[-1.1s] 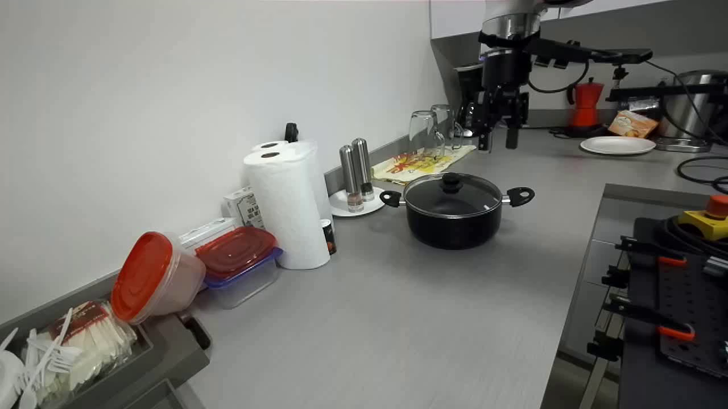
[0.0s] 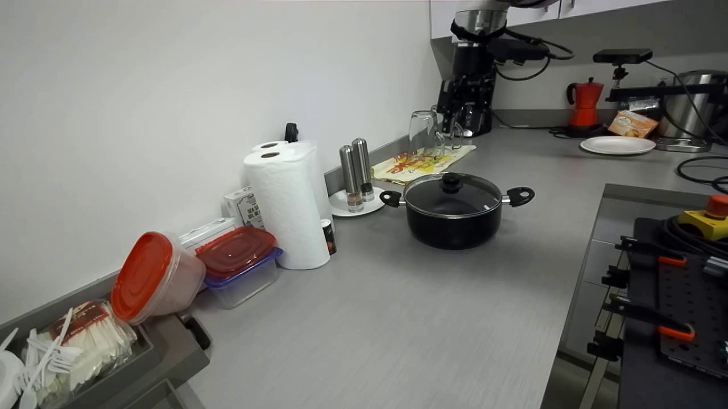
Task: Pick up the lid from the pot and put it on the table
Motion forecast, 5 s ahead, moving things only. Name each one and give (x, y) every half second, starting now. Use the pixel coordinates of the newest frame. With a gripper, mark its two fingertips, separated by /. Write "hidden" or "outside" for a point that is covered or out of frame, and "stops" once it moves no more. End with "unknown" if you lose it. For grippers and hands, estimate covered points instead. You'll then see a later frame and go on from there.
glass pot lid with black knob: (452, 194) (452, 194) (452, 194) (452, 194) (452, 194) (452, 195) (447, 195) (431, 194) (415, 192) (394, 220) (377, 262)
gripper: (473, 131)/(448, 137) (454, 135)/(429, 143) (463, 154)/(438, 164) (466, 163)/(441, 173) (467, 171)/(441, 180) (464, 182)/(447, 188) (462, 182)/(448, 187) (450, 176)/(436, 181) (428, 176)/(415, 182) (405, 195)/(393, 203) (388, 237)/(378, 248)

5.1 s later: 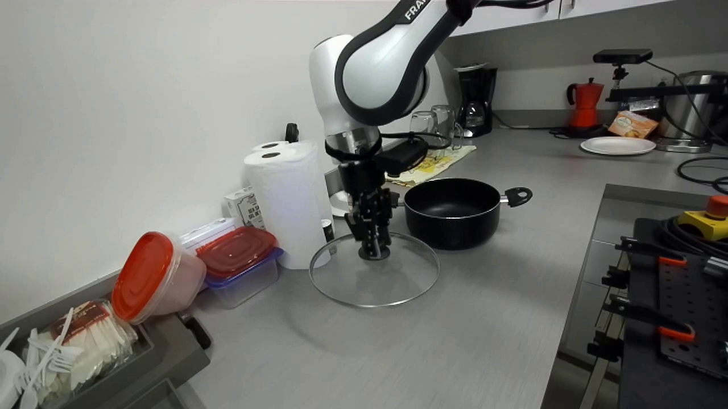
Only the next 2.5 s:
glass pot lid with black knob: (374, 268) (385, 290) (396, 311) stops
gripper: (386, 244)/(377, 256) (396, 286)/(391, 303) (403, 284)/(399, 300) (404, 281)/(400, 298) (404, 281)/(400, 298) (406, 274)/(399, 300)

